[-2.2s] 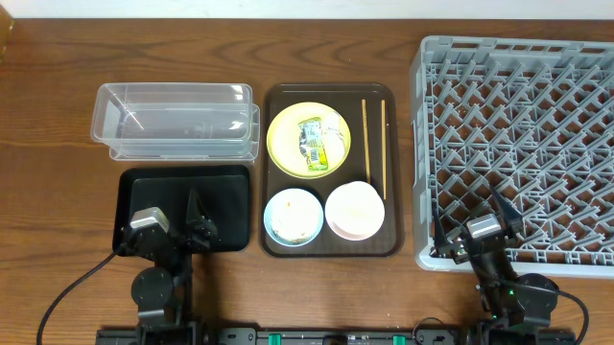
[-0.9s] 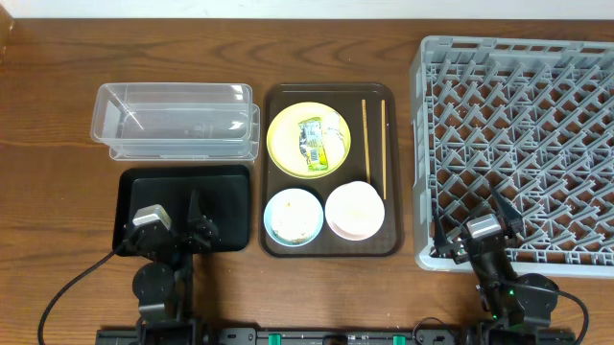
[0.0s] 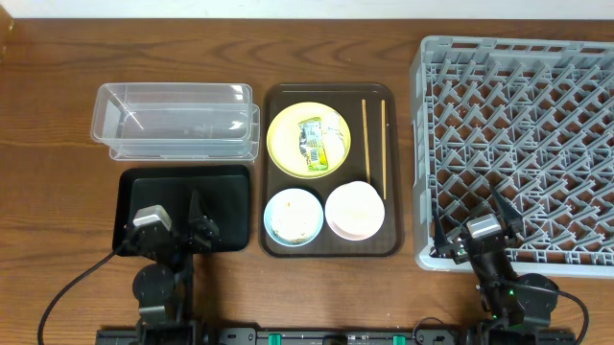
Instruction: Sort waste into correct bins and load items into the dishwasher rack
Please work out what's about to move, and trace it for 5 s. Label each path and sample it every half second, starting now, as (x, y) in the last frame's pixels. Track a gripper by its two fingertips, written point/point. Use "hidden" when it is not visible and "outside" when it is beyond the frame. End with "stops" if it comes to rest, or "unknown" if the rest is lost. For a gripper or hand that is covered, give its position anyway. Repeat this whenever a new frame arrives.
white cup: (355, 209) (355, 209) (355, 209) (355, 209) (355, 209) (355, 209) (355, 209) (355, 209) (355, 209) (353, 195) (354, 178)
robot's left gripper: (153, 206)/(193, 193) (151, 205)/(191, 192) (151, 205)/(191, 192) (151, 205)/(191, 192) (182, 187)/(223, 191) (185, 181)/(228, 193) (207, 163)/(243, 158) (258, 188)/(295, 187) (321, 191)/(350, 198) (338, 195)/(340, 196) (326, 168)/(327, 168)
robot's right gripper: (435, 208)/(488, 188) (435, 208)/(488, 188) (435, 208)/(488, 188) (435, 208)/(488, 188) (416, 222)/(462, 191) (420, 224)/(467, 193) (424, 207)/(463, 184) (433, 209)/(474, 213) (438, 206)/(479, 216) (438, 206)/(479, 216) (422, 196)/(454, 186)

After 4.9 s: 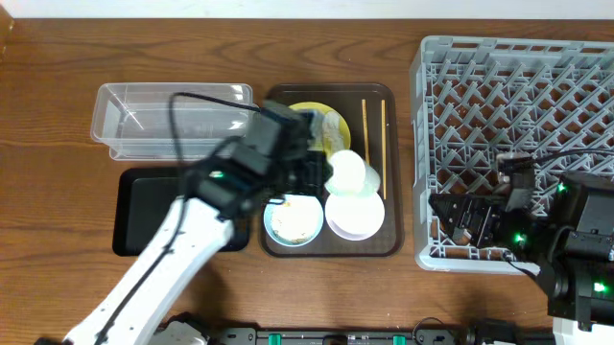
white cup: (351, 175) (364, 189) (364, 188) (364, 187) (362, 187) (399, 194) (496, 207) (500, 219) (505, 231) stops
robot's left gripper: (328, 171)/(329, 171) (342, 179)/(343, 179) (341, 180)/(341, 180) (342, 183)/(342, 183) (342, 184)/(343, 184) (338, 182)/(344, 182) (331, 176)/(338, 175) (331, 176)/(338, 175) (331, 176)/(338, 175) (328, 178)/(338, 175) (274, 182)/(300, 180)
robot's right gripper: (430, 197)/(466, 195) (382, 211)/(399, 170) (358, 210)/(366, 184) (364, 211)/(377, 175) (365, 209)/(372, 181) (394, 193)/(405, 172) (501, 219)/(528, 234) (523, 225)/(550, 245) (509, 215)/(539, 237) (492, 190)/(531, 214) (458, 191)/(493, 198)

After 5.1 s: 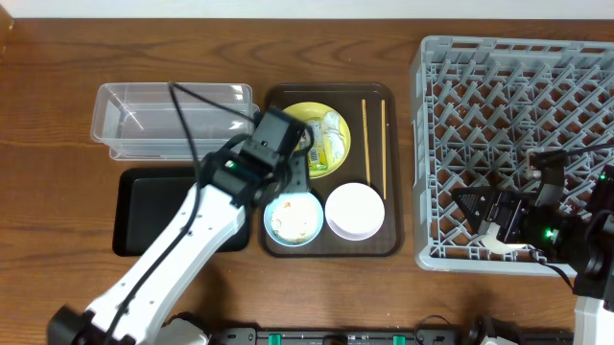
green and yellow wrapper: (313, 145) (313, 145) (316, 146) (315, 145) (303, 124) (266, 103) (215, 131) (204, 140) stops
robot's left gripper: (275, 168)/(303, 166) (285, 145)/(315, 146) (295, 144)/(315, 144) (298, 147)/(321, 145) (303, 143)/(304, 143) (223, 97)/(224, 97) (213, 100)/(236, 94) (295, 135)/(317, 138) (313, 130)/(338, 133) (323, 141)/(334, 142) (280, 102)/(281, 102)

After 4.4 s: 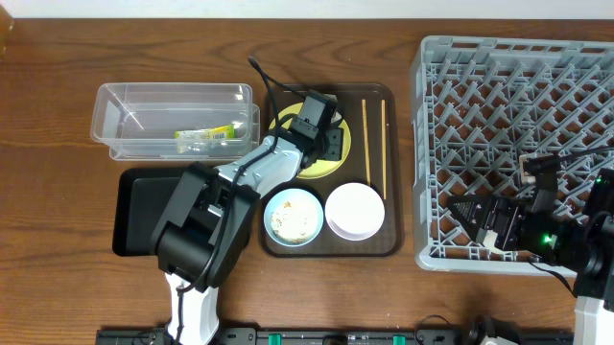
crumpled white napkin: (334, 135) hidden hidden hidden (204, 113) stops
light blue bowl: (294, 217) (294, 217) (294, 217) (294, 217) (294, 217) (294, 217) (292, 219) (280, 223) (248, 203) (231, 190) (227, 186)
leftover rice: (294, 219) (294, 219) (294, 219) (294, 219) (294, 219) hidden (294, 219) hidden (246, 208) (221, 205) (213, 212)
robot's left gripper: (320, 139)/(338, 141) (303, 123)/(304, 123) (200, 105)/(220, 99) (216, 136)/(249, 132) (263, 190)/(293, 194) (296, 221)/(318, 226) (311, 235)/(322, 239) (309, 235)/(310, 236) (273, 196)/(274, 196) (242, 187)/(242, 186) (226, 174)/(226, 174)

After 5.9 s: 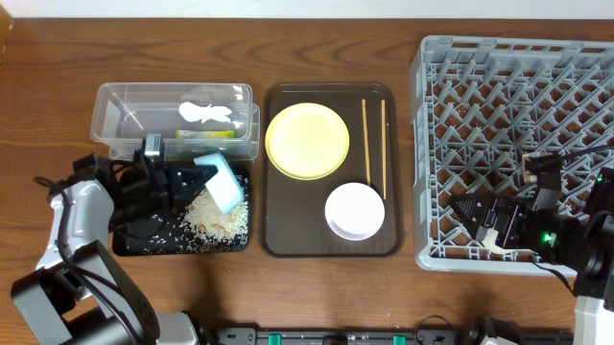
light blue bowl: (220, 183) (230, 198) (229, 218) (271, 209) (288, 213) stops
robot's left gripper: (216, 171)/(215, 170) (230, 188)/(230, 187) (252, 211)/(253, 210) (303, 214)/(305, 214) (294, 202)/(319, 206) (295, 195)/(321, 200) (265, 203)/(294, 208) (173, 206)/(225, 203) (151, 226)/(206, 224) (127, 207)/(184, 201) (165, 197)/(213, 196)

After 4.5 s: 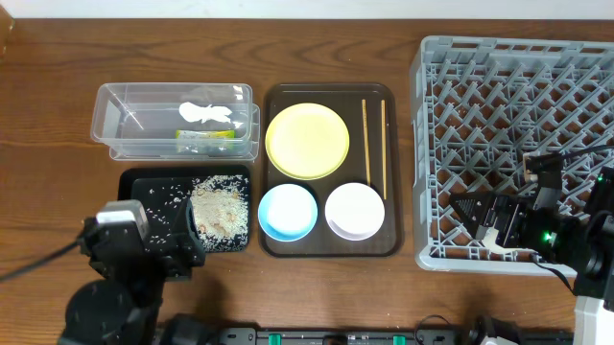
wooden chopstick: (366, 149) (366, 149) (366, 149) (366, 149) (366, 149) (366, 149) (366, 149) (366, 149) (368, 149) (395, 139) (445, 120)
robot's left gripper: (127, 207)/(184, 201) (165, 197)/(213, 196) (184, 193)/(228, 194) stops
robot's right gripper: (452, 198)/(490, 202) (452, 198)/(490, 202) (452, 198)/(490, 202) (452, 198)/(490, 202) (460, 177)/(494, 184) (365, 212)/(405, 194) (348, 168)/(380, 164) (359, 139)/(379, 139) (373, 150)/(375, 150) (377, 132)/(377, 132) (455, 131)/(455, 131)

